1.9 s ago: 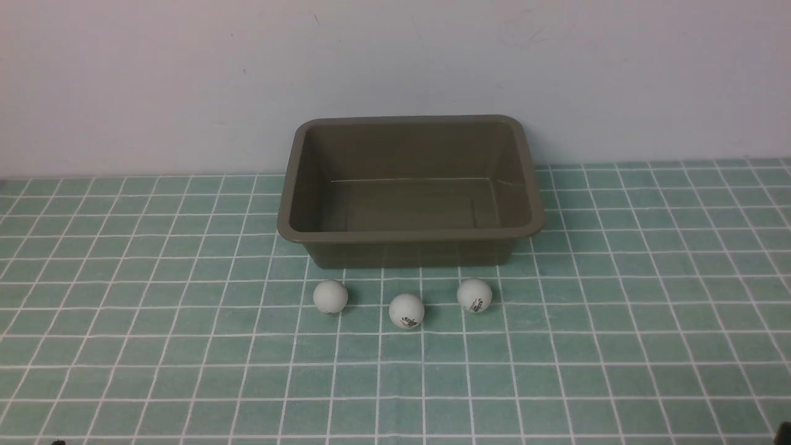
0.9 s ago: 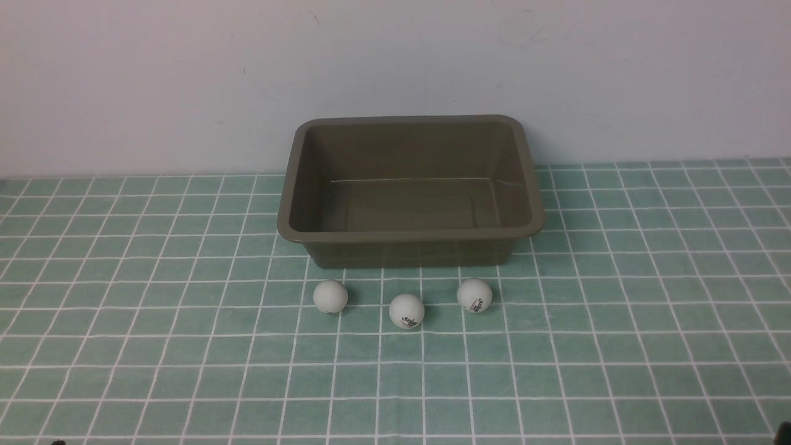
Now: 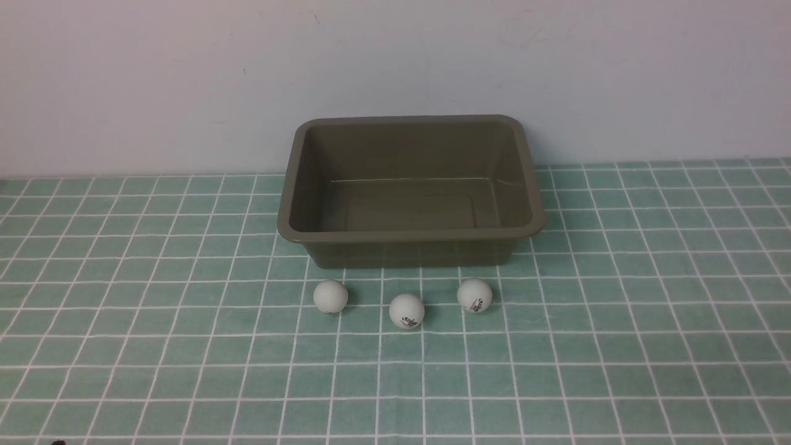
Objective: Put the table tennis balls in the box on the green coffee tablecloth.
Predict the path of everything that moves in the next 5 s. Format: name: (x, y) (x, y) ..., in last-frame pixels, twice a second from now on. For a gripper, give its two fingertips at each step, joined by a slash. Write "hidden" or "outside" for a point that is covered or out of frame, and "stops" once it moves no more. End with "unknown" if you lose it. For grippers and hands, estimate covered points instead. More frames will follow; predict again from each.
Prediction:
robot's left gripper: outside outside outside outside/(42, 397) outside/(9, 373) (83, 383)/(133, 392) (145, 300)/(189, 316) (91, 342)/(137, 351) (160, 234)/(201, 258) (283, 249)/(317, 271) (314, 267)/(350, 283)

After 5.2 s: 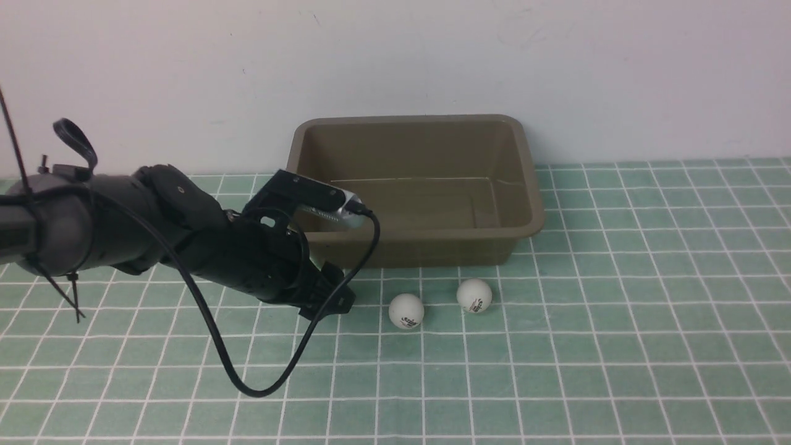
white table tennis ball: hidden hidden hidden hidden hidden hidden hidden (362, 230) (386, 223) (414, 215) hidden
robot's left gripper: (315, 283)/(351, 300) (315, 281)/(349, 299) (333, 274)/(362, 289) (337, 276)/(355, 287) (337, 266)/(355, 279) (348, 276)/(365, 292) (330, 168)/(350, 184) (360, 154)/(385, 178) (356, 102)/(392, 121) (361, 204)/(376, 216) (400, 323)/(400, 323)

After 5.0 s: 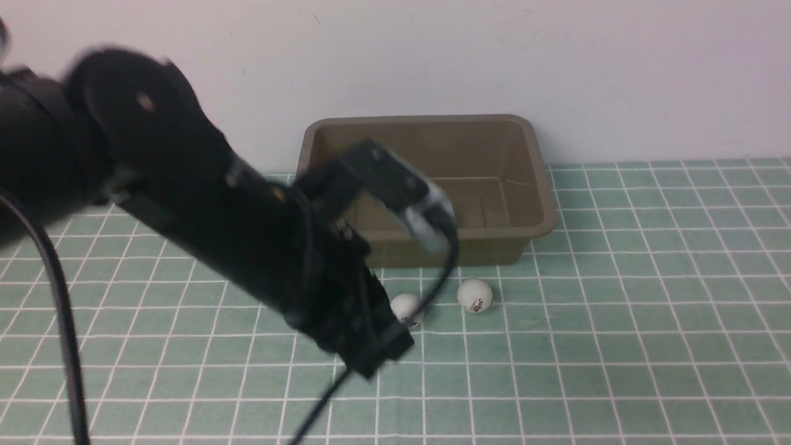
white table tennis ball: (407, 311) (407, 311) hidden hidden (417, 248) (404, 213) (377, 217) (373, 203) (379, 209) (383, 216) hidden
robot's left gripper: (400, 323)/(400, 323) (408, 316)/(419, 325) (388, 296)/(422, 321) (387, 301)/(419, 324) (403, 265)/(426, 282) (380, 160)/(405, 175) (357, 143)/(390, 163) (361, 111)/(404, 136) (275, 40)/(330, 86) (118, 91)/(188, 129) (130, 97)/(199, 134)
robot's right gripper: outside outside outside outside outside outside outside outside outside (636, 289)/(677, 249) (510, 298)/(544, 272)

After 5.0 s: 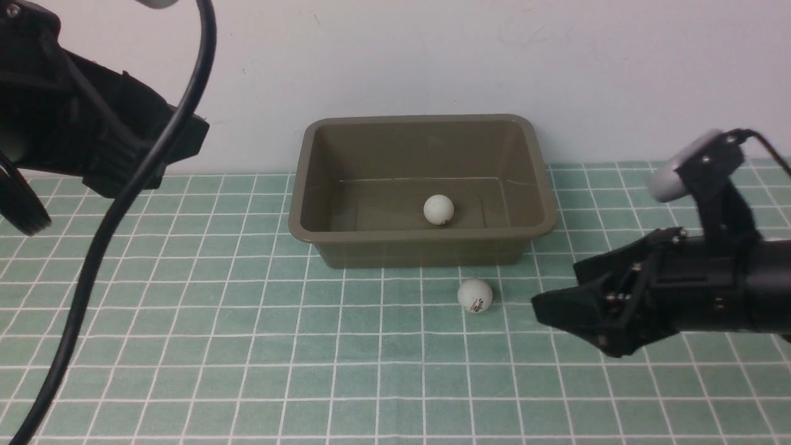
white table tennis ball: hidden hidden hidden hidden (397, 239) (391, 239) (381, 240) (370, 240) (377, 240) (384, 240) (384, 240)
white table tennis ball: (475, 295) (475, 295) (472, 291) (466, 280) (459, 268) (464, 236) (478, 187) (492, 205) (492, 178) stops
robot's left gripper: (131, 96)/(199, 134) (130, 98)/(199, 135) (130, 98)/(199, 137) (130, 102)/(198, 140) (123, 100)/(191, 140) (122, 101)/(191, 141) (125, 104)/(193, 144) (125, 104)/(193, 143) (130, 67)/(201, 106) (136, 41)/(208, 79) (140, 20)/(213, 57)
robot's right gripper: (515, 299)/(549, 273) (481, 288)/(519, 274) (467, 283)/(505, 276) (457, 288)/(494, 282) (448, 289)/(473, 283) (459, 201)/(486, 191) (468, 162)/(495, 152) (527, 11)/outside (728, 91)/(786, 55) outside outside

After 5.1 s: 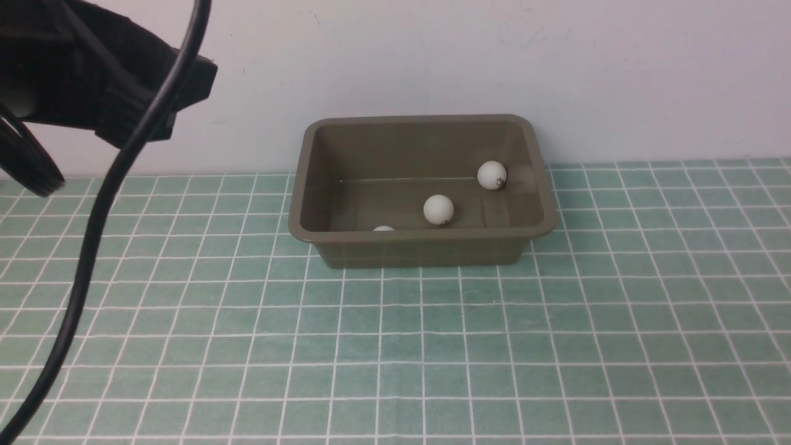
robot's left gripper: (141, 8)/(216, 45) outside/(217, 31) outside/(217, 32) (136, 3)/(212, 39) outside/(45, 79) outside (4, 233)/(84, 257) (112, 337)/(174, 365) (4, 436)/(78, 440) outside outside

